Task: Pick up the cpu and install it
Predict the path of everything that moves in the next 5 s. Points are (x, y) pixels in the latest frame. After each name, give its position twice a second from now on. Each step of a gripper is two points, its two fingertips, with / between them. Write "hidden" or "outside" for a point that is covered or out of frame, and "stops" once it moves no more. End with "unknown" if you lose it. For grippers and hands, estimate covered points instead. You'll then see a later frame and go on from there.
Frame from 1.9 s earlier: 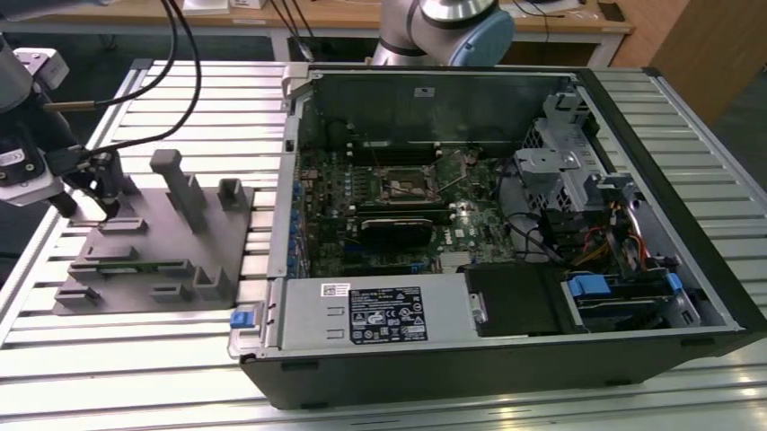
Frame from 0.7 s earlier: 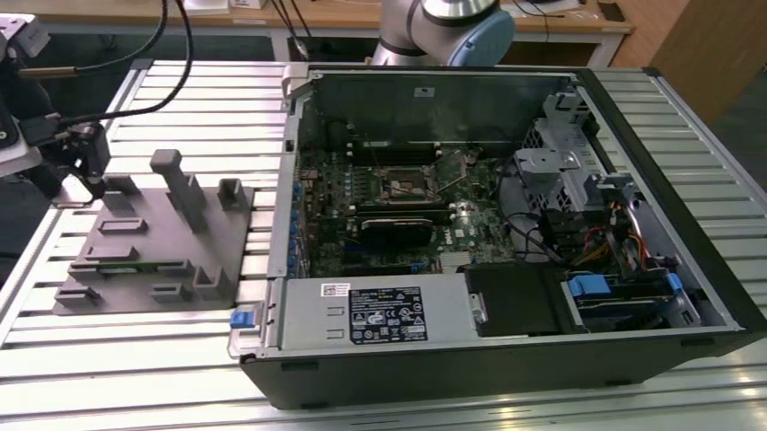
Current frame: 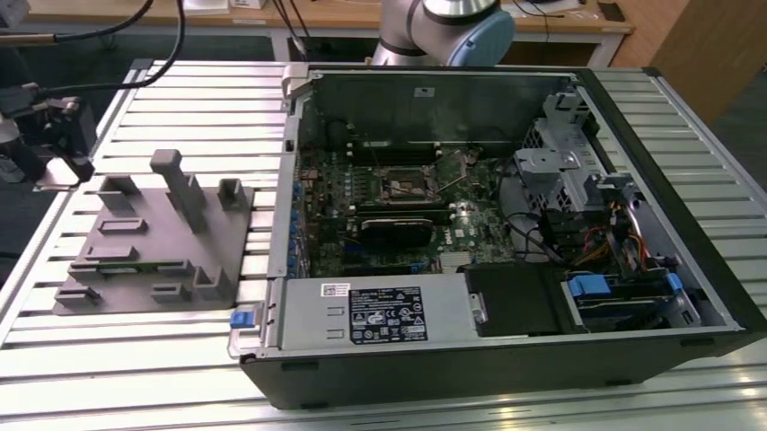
silver square CPU: (58, 175) (47, 161) (36, 148) (23, 134) (11, 118) (5, 106) (8, 101) (12, 96) (19, 95) (34, 95) (50, 95)
gripper: (99, 194)/(60, 194) (90, 182)/(50, 183) (80, 170)/(39, 171) (71, 159)/(28, 159) (60, 145)/(15, 145) (47, 129)/(0, 129) (46, 126)/outside (59, 125)/(11, 125) (70, 125)/(23, 125) (84, 125)/(38, 125) (99, 124)/(53, 124)

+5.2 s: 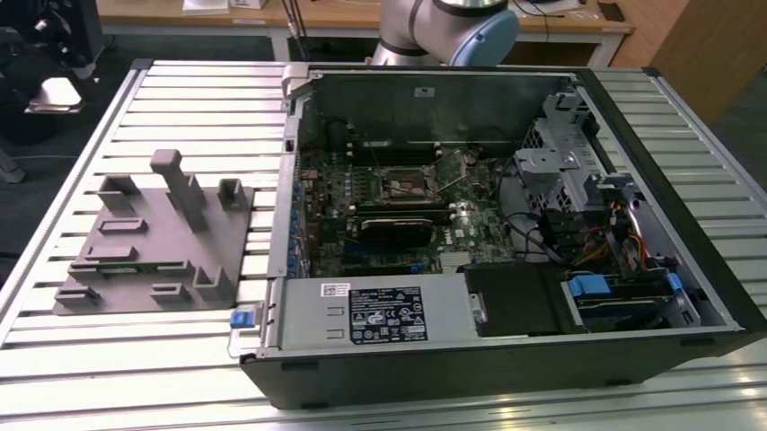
silver square CPU: (56, 95) (71, 95) (86, 95) (100, 95) (113, 95) (126, 95) (137, 95) (148, 95) (159, 95) (170, 95) (181, 95)
gripper: (105, 124)/(59, 124) (118, 124)/(72, 124) (130, 124)/(84, 124) (143, 124)/(98, 123) (156, 123)/(111, 123) (166, 123)/(121, 123) (175, 123)/(130, 123) (187, 123)/(142, 123) (196, 123)/(152, 123) (208, 123)/(163, 123) (217, 123)/(172, 123)

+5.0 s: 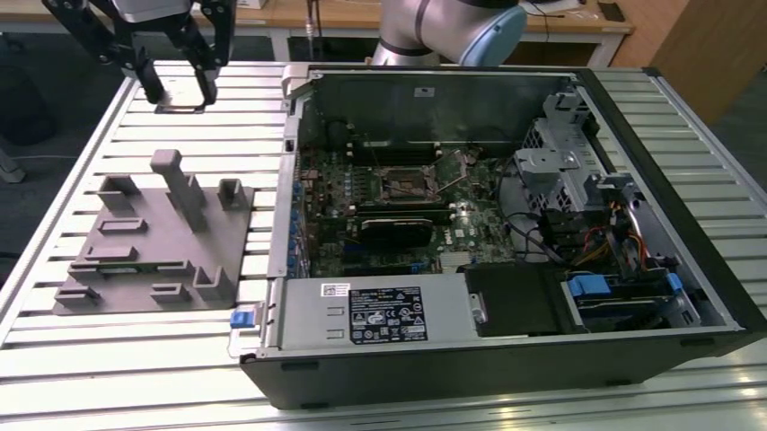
silver square CPU: (181, 95) (189, 95) (197, 95) (206, 95) (214, 95) (231, 96) (249, 96) (265, 96) (283, 96) (301, 96) (319, 96)
gripper: (217, 123)/(172, 123) (225, 123)/(181, 123) (232, 123)/(188, 123) (239, 123)/(195, 123) (246, 123)/(203, 123) (262, 122)/(219, 122) (279, 122)/(236, 122) (293, 121)/(251, 121) (312, 121)/(270, 121) (329, 121)/(287, 121) (342, 121)/(301, 121)

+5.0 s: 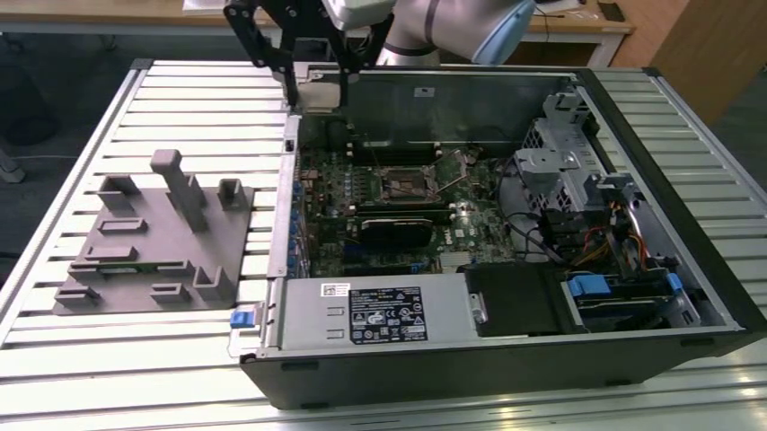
silver square CPU: (319, 96) (330, 96) (342, 95) (356, 95) (372, 93) (388, 92) (404, 92) (418, 92) (430, 92) (442, 92) (442, 92)
gripper: (342, 121)/(301, 121) (353, 121)/(312, 121) (364, 120)/(323, 120) (377, 117)/(337, 118) (393, 116)/(353, 116) (407, 114)/(368, 114) (423, 112)/(384, 113) (438, 111)/(400, 112) (452, 111)/(414, 112) stops

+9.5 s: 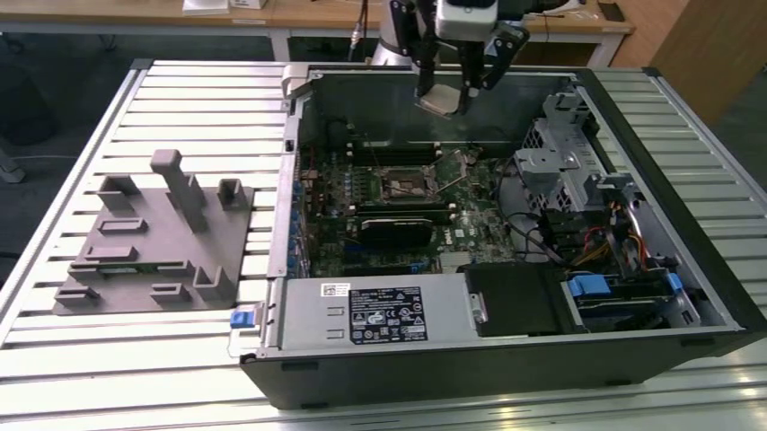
gripper: (457, 126)/(425, 111) (456, 127)/(426, 111) (455, 129)/(426, 111) (454, 131)/(427, 112) (453, 132)/(428, 112) (451, 134)/(428, 113) (450, 135)/(429, 113) (449, 137)/(430, 114) (447, 138)/(431, 115) (445, 141)/(432, 117) (443, 144)/(433, 120)

